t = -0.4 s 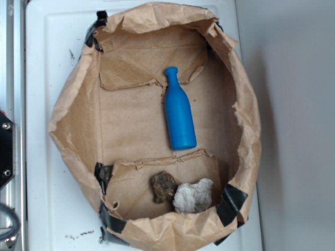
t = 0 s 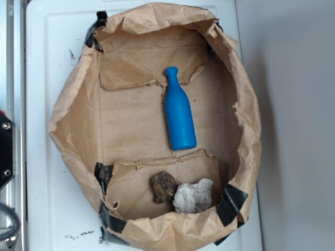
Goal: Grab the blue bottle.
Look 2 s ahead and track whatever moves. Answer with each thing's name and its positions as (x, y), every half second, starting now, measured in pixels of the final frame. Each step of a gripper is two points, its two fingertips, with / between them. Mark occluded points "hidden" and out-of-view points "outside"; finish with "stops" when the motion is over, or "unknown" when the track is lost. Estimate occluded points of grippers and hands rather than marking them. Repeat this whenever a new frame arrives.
black robot gripper: outside outside (141, 84)/(194, 119) (155, 95)/(204, 122) (169, 109)/(203, 126)

